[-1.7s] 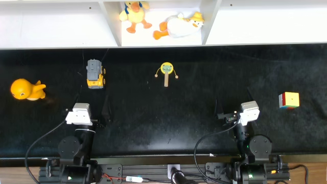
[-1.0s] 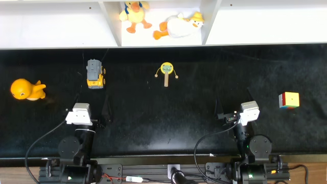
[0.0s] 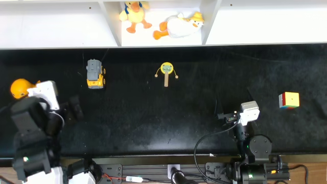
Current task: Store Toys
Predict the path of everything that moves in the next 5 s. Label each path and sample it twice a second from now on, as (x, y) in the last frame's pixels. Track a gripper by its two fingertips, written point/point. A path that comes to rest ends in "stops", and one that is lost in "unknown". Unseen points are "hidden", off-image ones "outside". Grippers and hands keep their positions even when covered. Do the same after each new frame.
orange dinosaur toy: (28, 90) (28, 90) (28, 90) (28, 90) (29, 90) (36, 86) (37, 58) (32, 39) (34, 31) stops
robot's left gripper: (49, 103)/(77, 95) (17, 111)/(45, 100) outside/(28, 93) (7, 96)/(34, 90) (22, 92)/(27, 91) (29, 88)/(32, 87) (27, 57)/(30, 56) (23, 36)/(26, 35) (26, 31)/(28, 30) (28, 29)/(35, 27) (23, 37)/(49, 28)

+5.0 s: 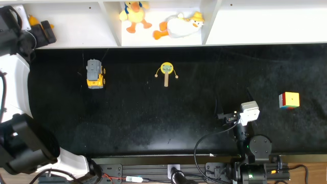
grey and yellow toy truck: (96, 74) (96, 74) (96, 74) (96, 74) (96, 74) (94, 74) (95, 80) (99, 90) stops
robot's left gripper: (23, 37)/(49, 28) (29, 61)/(57, 53) (75, 89)/(100, 83) (79, 80)/(104, 74) (82, 80)/(105, 75) (86, 76)/(99, 75) (83, 77)/(95, 76) (83, 79)/(95, 78) (83, 89)/(105, 81) (89, 95)/(109, 84) (93, 93)/(103, 87)

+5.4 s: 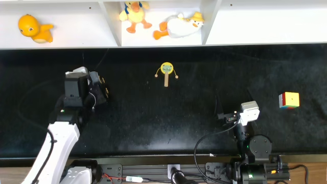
grey and yellow toy truck: (98, 87) (88, 60) (90, 42) (91, 31) stops
robot's left gripper: (90, 91)/(101, 86) (80, 62)/(93, 60) (83, 39)/(96, 38) (79, 36)/(104, 34) (65, 77)/(93, 73) (78, 85)/(106, 88) (83, 93)/(110, 97) stops
robot's right gripper: (218, 95)/(247, 89) (219, 95)/(247, 89) (218, 95)/(247, 89) (218, 95)/(247, 89) (219, 95)/(247, 89) (218, 95)/(247, 89) (219, 95)/(247, 89) (218, 95)/(247, 89) (219, 97)/(246, 93) (205, 97)/(232, 96) (171, 88)/(196, 91)

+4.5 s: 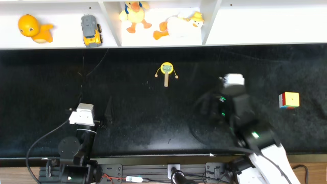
yellow rattle drum: (167, 72) hidden hidden hidden hidden hidden hidden hidden (237, 61) (231, 44) (226, 22)
robot's right gripper: (205, 97)/(232, 96) (171, 88)/(196, 91) (154, 82)/(178, 83) (163, 80)/(182, 82) (164, 83)/(182, 84) (164, 81)/(170, 81) (166, 85)/(169, 85) (195, 95)/(198, 96) (230, 88)/(233, 89) (230, 56)/(233, 56) (226, 33)/(228, 32)

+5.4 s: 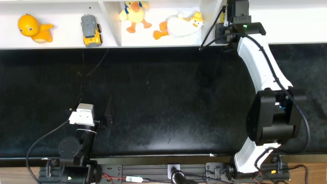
multicoloured puzzle cube: (289, 100) (289, 100) (289, 100) (289, 100) (289, 100) (289, 100) (289, 100) (289, 100) (290, 85) (291, 60) (292, 35)
robot's right gripper: (222, 34)/(233, 33) (225, 66)/(252, 64) (236, 90)/(266, 90) (236, 88)/(266, 88) (264, 99)/(293, 99) (285, 106)/(312, 111) (282, 102)/(305, 107) (284, 100)/(298, 102) (277, 96)/(288, 98) (287, 61)/(300, 63) (289, 33)/(302, 34)

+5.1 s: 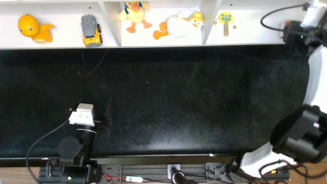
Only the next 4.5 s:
multicoloured puzzle cube: (293, 30) (289, 30) (285, 30) (283, 30) stops
robot's right gripper: (287, 29)/(300, 30) (279, 30)/(291, 31) (266, 31)/(291, 32) (259, 63)/(286, 64) (242, 63)/(272, 65) (230, 88)/(258, 89) (231, 91)/(259, 92) stops

